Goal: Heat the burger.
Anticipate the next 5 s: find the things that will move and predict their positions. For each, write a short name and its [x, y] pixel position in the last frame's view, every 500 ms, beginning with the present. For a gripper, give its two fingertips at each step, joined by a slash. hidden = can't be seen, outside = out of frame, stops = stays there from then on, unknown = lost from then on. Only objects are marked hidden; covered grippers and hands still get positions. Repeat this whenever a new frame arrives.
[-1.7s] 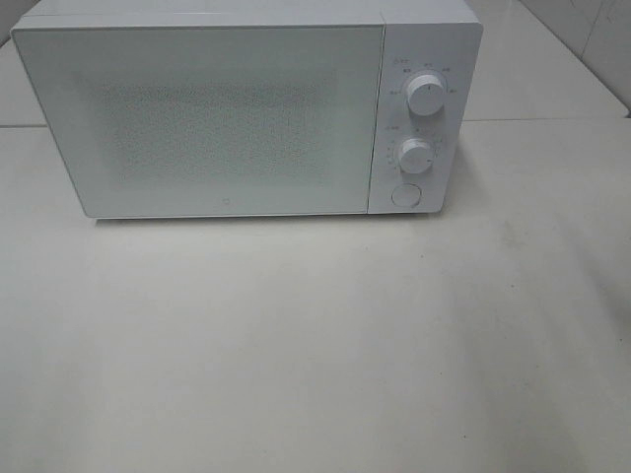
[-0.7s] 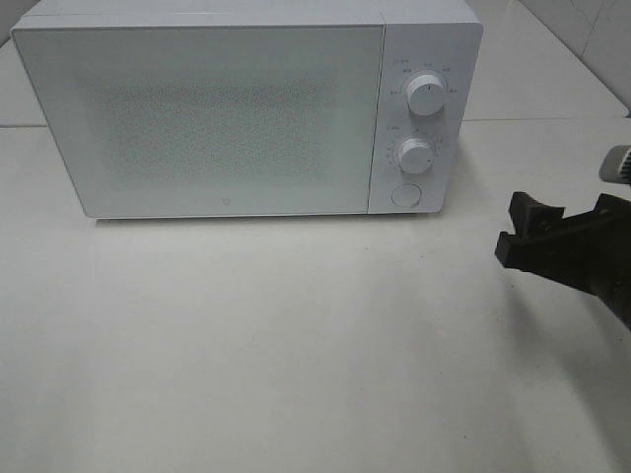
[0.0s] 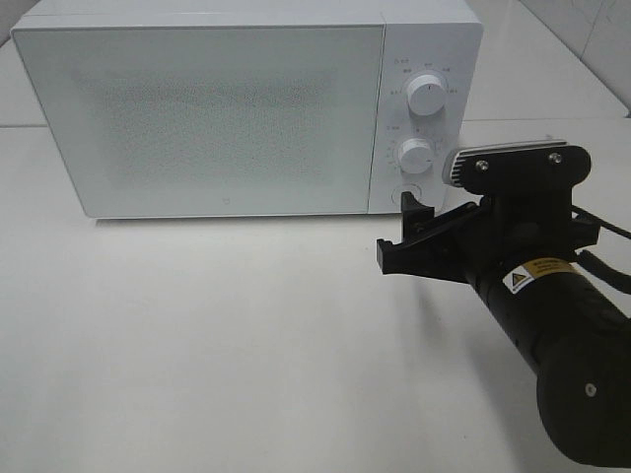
black robot gripper: [404, 196]/[410, 196] [407, 207]/[411, 209] [409, 218]/[411, 222] [412, 230]/[412, 236] [413, 249]/[413, 255] [417, 248]/[417, 254] [409, 223]/[409, 229] [403, 209]/[403, 215] [399, 200]/[399, 206] [404, 194]/[404, 200] [405, 191]/[405, 197]

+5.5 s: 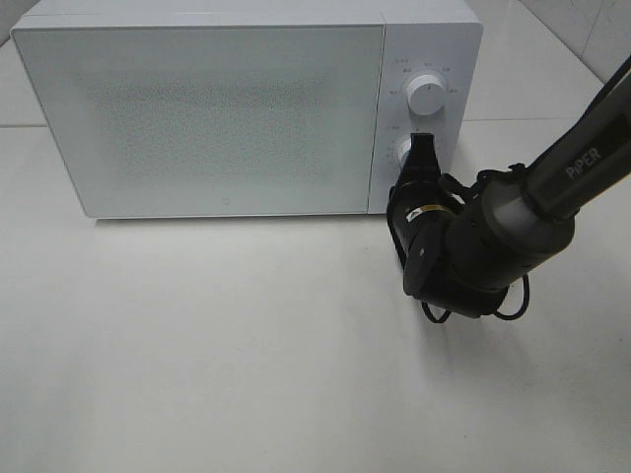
white microwave door: [212, 121] [212, 121] [211, 124] [210, 127] [183, 152] [138, 192] [94, 231] [85, 239] stops
black robot gripper: [404, 191]/[404, 197] [403, 192]/[403, 198] [403, 191]/[403, 197] [403, 191]/[403, 196] [403, 190]/[403, 196] [403, 191]/[403, 197] [402, 191]/[402, 197] [401, 204]/[401, 210] [399, 220]/[401, 226] [393, 267]/[397, 270] [423, 320]/[429, 318]

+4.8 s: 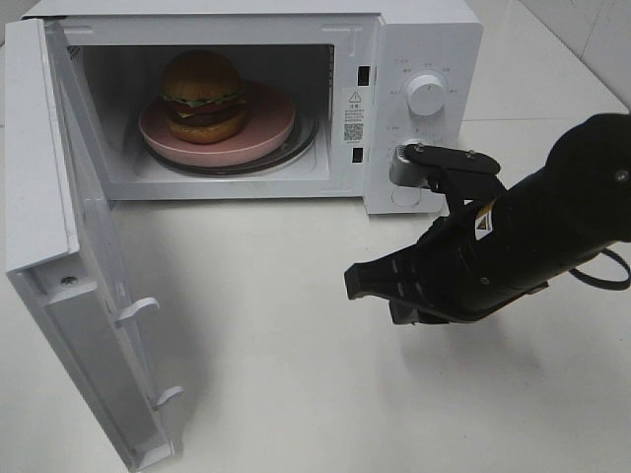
black robot gripper: [396, 300]/[402, 301] [437, 313]/[445, 315] [446, 267]/[460, 283] [455, 220]/[474, 250] [406, 193]/[425, 234] [353, 168]/[372, 218] [304, 144]/[321, 203] [277, 139]/[290, 197] [255, 138]/[264, 195] [245, 134]/[252, 188] [239, 134]/[245, 182]

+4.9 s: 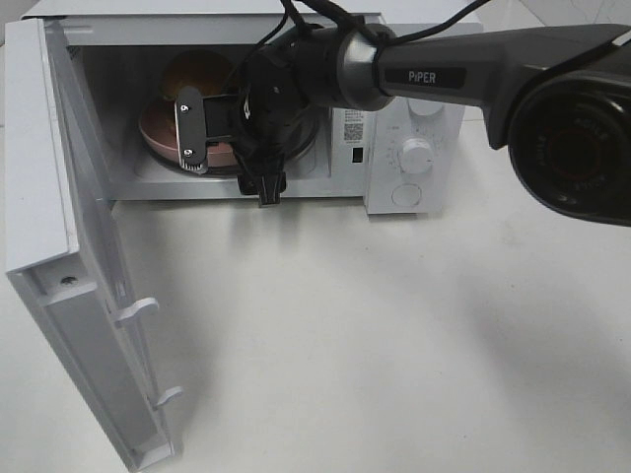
pink plate: [217, 124] [217, 124] [240, 125] [248, 129] [245, 134] [242, 145] [253, 160] [282, 178] [339, 205] [420, 235] [505, 234]
burger: [203, 97] [203, 97] [227, 96] [237, 100] [230, 100] [224, 112] [233, 128] [258, 142] [311, 166] [391, 189] [487, 189]
black robot gripper: [240, 133]/[246, 183] [238, 142]/[243, 177] [239, 155]/[240, 166] [246, 159]/[247, 169] [256, 164]/[257, 173] [270, 176]/[272, 187] [296, 193]/[298, 204] [333, 213]/[336, 225] [404, 245]/[408, 257] [502, 279]/[507, 293] outside

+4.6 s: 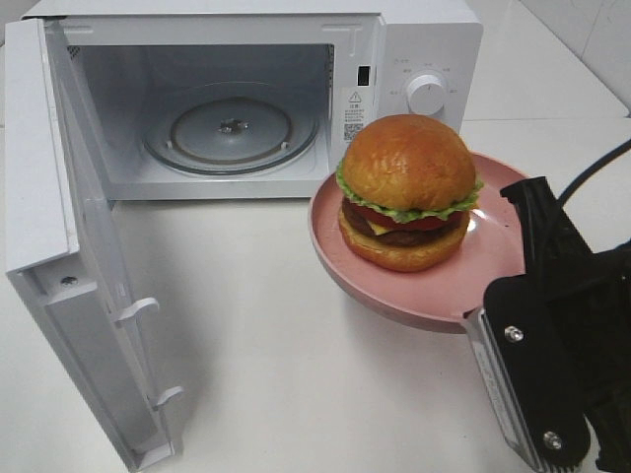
pink plate: [437, 241] [522, 233] [608, 224] [629, 251] hidden hidden [629, 320] [629, 333] stops
burger: [408, 193] [507, 187] [605, 182] hidden hidden hidden hidden hidden hidden hidden hidden
black robot gripper: [523, 286]/[527, 301] outside outside outside [626, 291]/[629, 303] [617, 305]/[620, 317] [606, 323]/[608, 335] [599, 340]/[601, 352] [602, 339]/[598, 361] [623, 321]/[583, 365] [627, 331]/[607, 384]

